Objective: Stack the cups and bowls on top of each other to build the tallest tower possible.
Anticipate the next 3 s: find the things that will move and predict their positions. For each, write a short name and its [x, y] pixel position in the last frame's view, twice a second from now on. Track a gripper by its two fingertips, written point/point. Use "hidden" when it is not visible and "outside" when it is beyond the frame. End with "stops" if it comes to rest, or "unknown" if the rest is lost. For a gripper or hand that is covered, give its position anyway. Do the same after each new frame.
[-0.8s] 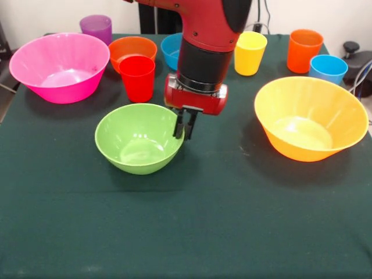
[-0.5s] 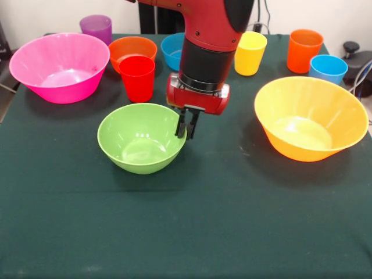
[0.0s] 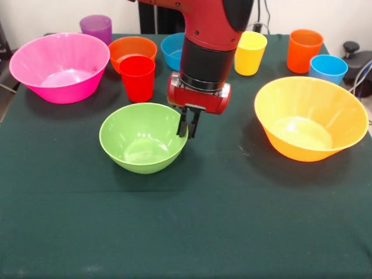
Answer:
green bowl: [144, 137] [151, 135] [163, 133] [171, 133] stops
gripper: [188, 136]/[188, 136] [194, 134]/[194, 134] [209, 134]/[209, 134] [215, 133]/[215, 133] stops

